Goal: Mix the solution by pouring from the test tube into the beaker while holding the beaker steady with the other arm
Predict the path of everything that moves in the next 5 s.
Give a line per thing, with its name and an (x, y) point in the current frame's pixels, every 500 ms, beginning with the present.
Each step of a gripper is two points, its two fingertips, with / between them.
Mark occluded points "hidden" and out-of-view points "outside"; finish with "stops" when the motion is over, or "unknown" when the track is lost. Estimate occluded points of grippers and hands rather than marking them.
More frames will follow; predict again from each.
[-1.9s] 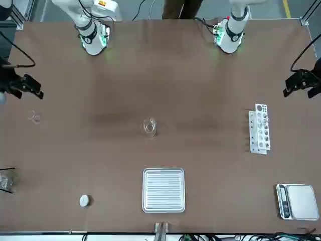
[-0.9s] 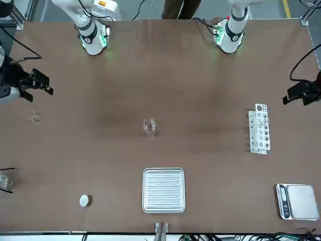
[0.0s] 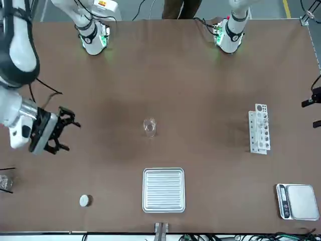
left gripper: (80, 126)/(69, 149) (94, 144)/(86, 168) (115, 139)/(111, 161) (126, 132)/(124, 152) (134, 126)/(133, 146) (139, 124)/(139, 143) (144, 120)/(143, 140) (145, 120)/(144, 140) (148, 118)/(147, 137) (149, 117)/(148, 137) (151, 117)/(150, 136)
right gripper: (302, 104)/(313, 125) (297, 113)/(303, 139) (287, 113)/(290, 138) (276, 116)/(278, 138) (268, 115)/(270, 134) (263, 115)/(264, 131) (261, 118)/(262, 130) (260, 121)/(261, 127) (260, 121)/(260, 127) (262, 120)/(262, 126) (264, 119)/(264, 124)

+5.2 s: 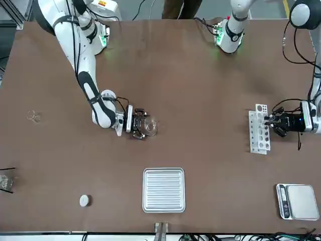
clear glass test tube: (265, 122) (267, 121) (268, 120) (270, 120) (266, 124) (250, 132) (230, 140) (217, 137) (199, 132) (183, 127) (174, 124)
right gripper: (264, 118)/(265, 124) (266, 116)/(266, 121) (268, 114)/(268, 119) (269, 113)/(270, 118) (264, 117)/(264, 122) (247, 126)/(247, 132) (226, 133)/(226, 139) (213, 132)/(212, 138) (195, 128)/(194, 134) (179, 122)/(179, 128) (169, 119)/(169, 124)

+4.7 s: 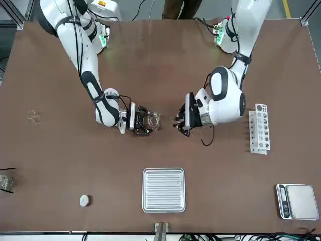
clear glass test tube: (177, 125) (172, 124) stops
right gripper: (173, 119)/(173, 125) (167, 118)/(166, 123) (164, 119)/(164, 124) (162, 119)/(162, 124) (160, 122)/(160, 126) (161, 123)/(161, 128) (161, 124)/(161, 129) (161, 123)/(161, 128) stops

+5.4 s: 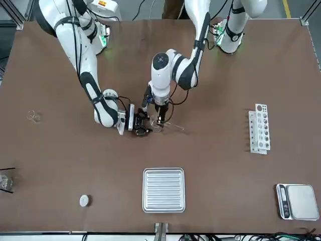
clear glass test tube: (170, 125) (170, 125) (170, 126) (171, 127) (170, 126) (172, 126) (172, 126) (173, 125) (176, 127) (186, 135) (209, 151)
right gripper: (160, 121)/(160, 126) (160, 121)/(160, 126) (161, 122)/(160, 127) (162, 123)/(161, 128) (162, 122)/(161, 127) (164, 122)/(163, 127) (164, 122)/(164, 127) (165, 121)/(164, 126) (166, 124)/(166, 129) (176, 135)/(176, 141) (197, 148)/(196, 152)

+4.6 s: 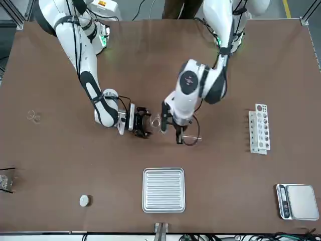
clear glass test tube: (189, 137) (214, 155) (230, 146) (243, 135) (256, 125) (269, 114) (268, 116) (268, 117) (268, 118) (267, 119) (264, 122)
left gripper: (153, 115)/(152, 134) (152, 115)/(152, 135) (149, 118)/(148, 138) (140, 121)/(137, 141) (130, 124)/(126, 145) (120, 128)/(115, 148) (114, 140)/(105, 160) (105, 148)/(91, 163) (93, 149)/(86, 156) (83, 145)/(82, 149) (72, 133)/(71, 137)
right gripper: (179, 138)/(179, 144) (201, 151)/(200, 155) (226, 142)/(224, 148) (241, 129)/(239, 135) (255, 116)/(255, 122) (270, 104)/(270, 109) (270, 107)/(270, 113) (270, 109)/(270, 114) (270, 110)/(270, 116) (267, 112)/(267, 118) (264, 115)/(264, 121)

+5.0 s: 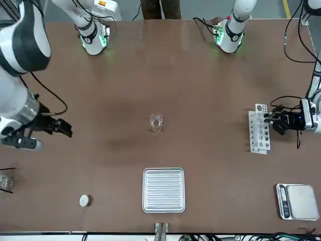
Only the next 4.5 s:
left gripper: (72, 133)/(71, 137) (53, 116)/(52, 120) (55, 103)/(53, 107) (56, 90)/(54, 94) stops
right gripper: (264, 115)/(264, 121) (263, 117)/(264, 123) (262, 118)/(263, 124) (262, 119)/(262, 125) (261, 120)/(261, 126) (260, 121)/(261, 126) (260, 121)/(261, 128) (263, 118)/(266, 134) (273, 115)/(277, 135) (291, 108)/(296, 130)

